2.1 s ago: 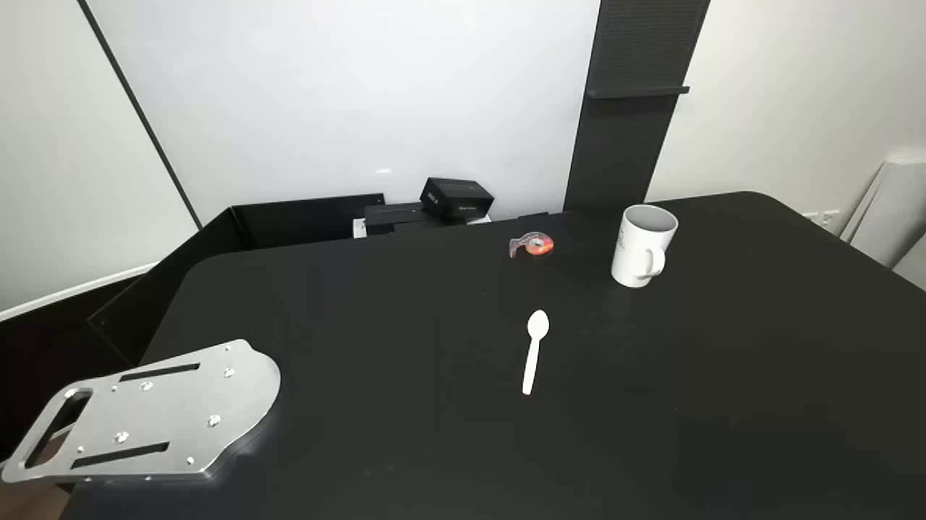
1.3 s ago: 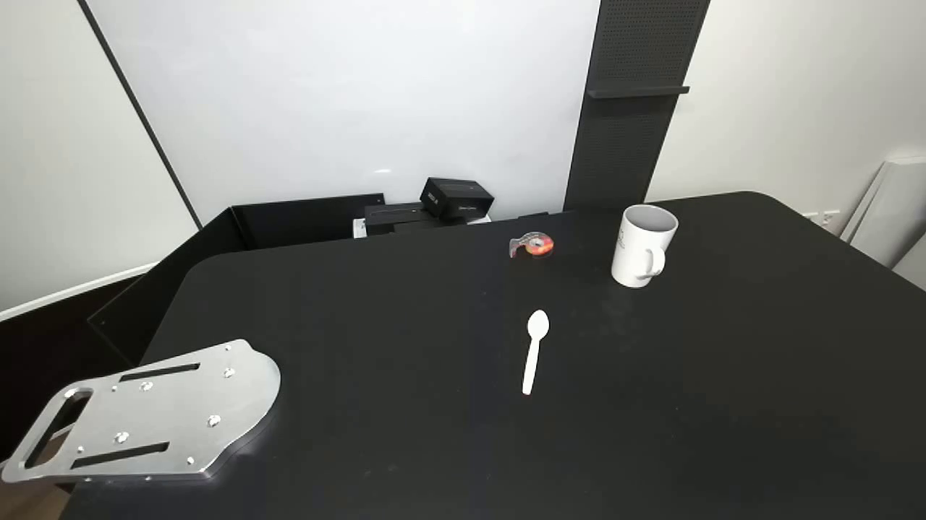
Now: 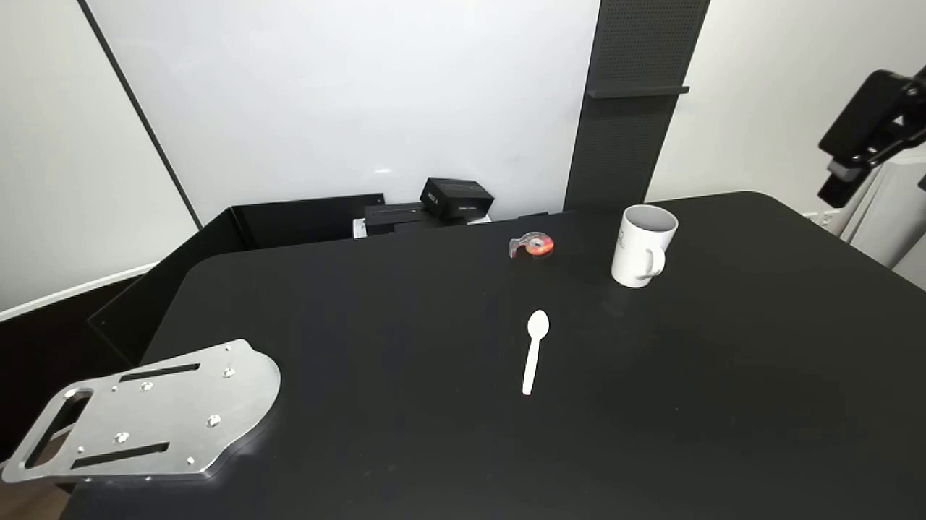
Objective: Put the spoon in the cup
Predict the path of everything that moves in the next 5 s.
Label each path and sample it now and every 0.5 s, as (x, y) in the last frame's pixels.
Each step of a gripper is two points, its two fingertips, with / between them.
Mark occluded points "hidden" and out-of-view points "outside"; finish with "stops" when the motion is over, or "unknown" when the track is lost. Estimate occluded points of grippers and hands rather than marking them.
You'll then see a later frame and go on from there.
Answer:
gripper: outside/(835, 197) (819, 191)/(730, 191) (712, 208)/(627, 210) (633, 230)/(555, 231) (598, 262)/(526, 263) (589, 300)/(519, 301) (592, 324)/(523, 328) (591, 325)/(523, 329) (576, 342)/(510, 342) (563, 362)/(500, 354) (561, 364)/(500, 355)

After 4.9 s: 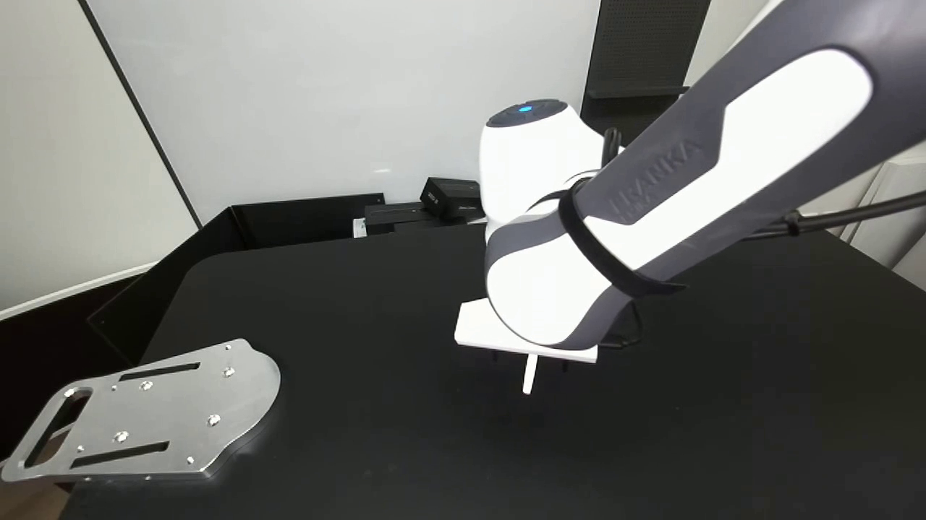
white plastic spoon: (534, 350) (534, 350) (534, 350) (534, 350) (536, 350) (544, 323) (551, 292) (560, 258) (571, 222) (585, 202) (600, 194)
gripper: (561, 364)/(499, 355) (565, 367)/(505, 358) (567, 372)/(507, 363) (549, 373)/(515, 367) (539, 371)/(527, 369) (552, 341)/(541, 339) (553, 306)/(542, 303) (556, 268)/(546, 264) (564, 227)/(554, 222) (579, 204)/(570, 199) (594, 191)/(586, 185)

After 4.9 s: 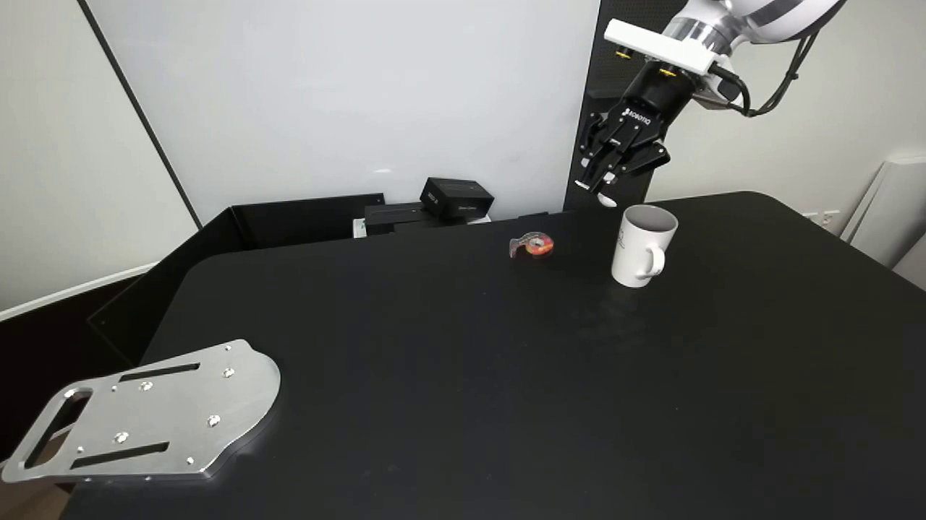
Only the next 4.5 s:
white plastic spoon: (596, 194) (611, 194) (627, 196) (646, 204) (655, 217) (650, 237) (647, 248) stops
gripper: (591, 195)/(582, 189) (606, 187)/(598, 181) (621, 193)/(613, 188) (647, 201)/(640, 195) (652, 213)/(644, 207) (647, 230)/(620, 212) (650, 209)/(599, 181) (675, 190)/(613, 171) (685, 170)/(624, 163) (670, 153)/(615, 155)

